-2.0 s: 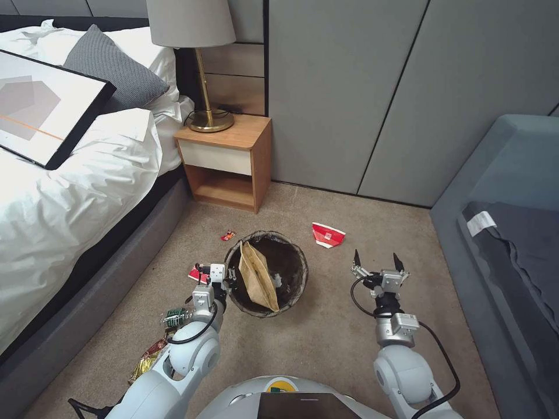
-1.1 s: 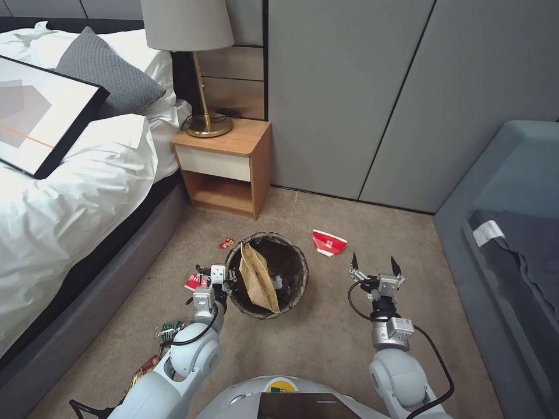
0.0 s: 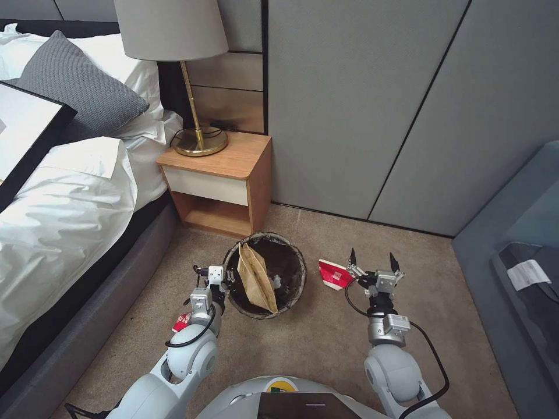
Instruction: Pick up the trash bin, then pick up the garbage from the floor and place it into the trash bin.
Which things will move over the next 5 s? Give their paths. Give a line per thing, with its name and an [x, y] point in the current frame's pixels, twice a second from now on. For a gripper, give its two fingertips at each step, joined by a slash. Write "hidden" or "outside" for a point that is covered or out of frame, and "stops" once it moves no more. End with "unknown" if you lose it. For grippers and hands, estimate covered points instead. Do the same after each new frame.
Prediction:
flattened red paper cup: [336, 274] [336, 274] [336, 274] [336, 274] [336, 274] [336, 274] [336, 274] [336, 274] [334, 275] [330, 277] [333, 263]
robot's right gripper: [390, 257]/[354, 252] [389, 251]/[353, 246] [380, 238]/[350, 242] [378, 233]/[352, 241] [365, 239]/[343, 249] [358, 245]/[339, 256] [350, 250]/[333, 262] [346, 255]/[329, 269] [339, 260]/[323, 272] [328, 264]/[319, 272] [324, 265]/[323, 266]

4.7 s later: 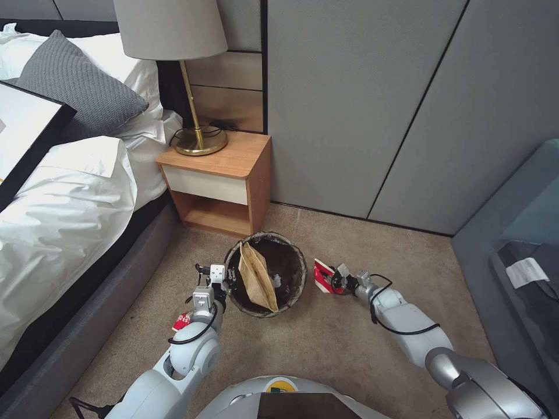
flattened red paper cup: [328, 278] [336, 254] [345, 230] [336, 219] [323, 211] [311, 220] [299, 239] [289, 255] [290, 262] [285, 284] [273, 282]
robot's right gripper: [325, 267]/[319, 271] [327, 261]/[327, 261] [346, 228]/[346, 228] [354, 194]/[354, 194] [332, 191]/[332, 191] [311, 206]/[311, 206] [293, 231]/[292, 232] [287, 246]/[287, 246] [290, 246]/[287, 248] [298, 240]/[281, 254] [308, 230]/[279, 251]

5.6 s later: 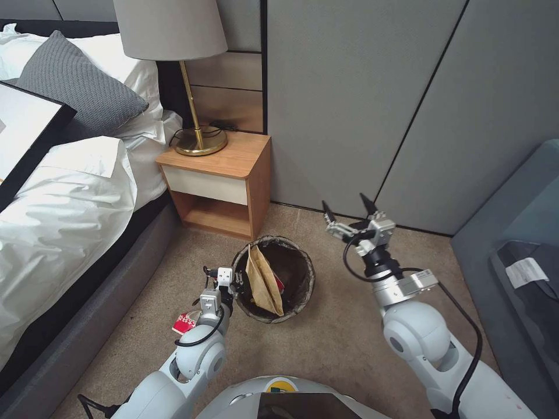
small red snack wrapper: hidden hidden hidden hidden [219, 271] hidden hidden hidden hidden [308, 266] [318, 269]
robot's right gripper: [356, 196]/[321, 204] [394, 209]/[355, 209] [387, 232]/[351, 231] [380, 240]/[345, 239] [378, 240]/[342, 239] stops

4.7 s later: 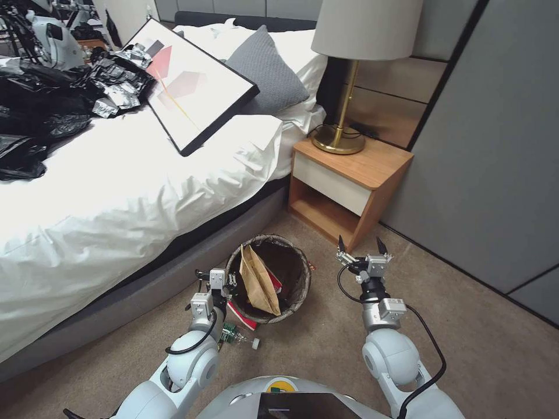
dark round trash bin: [268, 278] [267, 278] [268, 279] [269, 280] [269, 280] [269, 280] [269, 280] [269, 281] [270, 283] [271, 285] [274, 291]
flattened red paper cup: [272, 282] [271, 281] [271, 282] [271, 282] [271, 283] [271, 283] [271, 283] [271, 284] [272, 286] [273, 289] [275, 293]
small red snack wrapper: [308, 266] [324, 271] [335, 276] [346, 280] [353, 282] [353, 282] [353, 283] [355, 288] [357, 298] stops
robot's right gripper: [376, 237]/[341, 235] [375, 237]/[339, 236] [374, 236]/[339, 235] [374, 236]/[339, 235] [389, 238]/[352, 235] [397, 246]/[360, 242] [399, 259]/[362, 255] [397, 258]/[361, 253] [396, 257]/[359, 253] [386, 260]/[352, 260] [376, 274]/[348, 278]

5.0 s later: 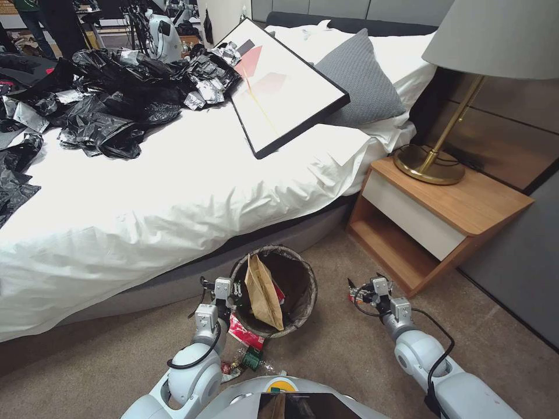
small red snack wrapper: [357, 298] [357, 298] [357, 298] [357, 298] [357, 298] [357, 298] [356, 298] [354, 298] [356, 281] [359, 252] [363, 224]
robot's right gripper: [376, 274]/[348, 278] [377, 284]/[352, 291] [374, 284]/[350, 291] [371, 288]/[347, 295] [370, 294]/[346, 300] [366, 294]/[343, 300] [363, 295]/[343, 299] [357, 298]/[350, 299] [356, 296]/[356, 296] [358, 270]/[358, 270] [367, 224]/[367, 224]

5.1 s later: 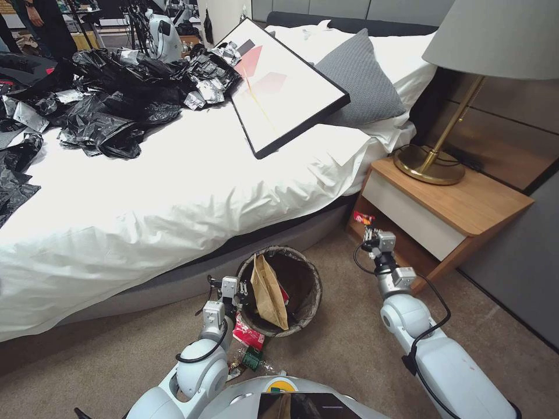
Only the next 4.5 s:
small red snack wrapper: [363, 218] [340, 220] [320, 231] [306, 253] [298, 265] [294, 270] [296, 291] hidden hidden hidden
robot's right gripper: [367, 215]/[367, 215] [344, 205]/[344, 205] [319, 230]/[319, 230] [308, 249]/[308, 249] [299, 263]/[299, 263] [297, 267]/[296, 268] [305, 267]/[289, 277] [313, 262]/[285, 280] [368, 219]/[331, 225] [389, 238]/[351, 236]

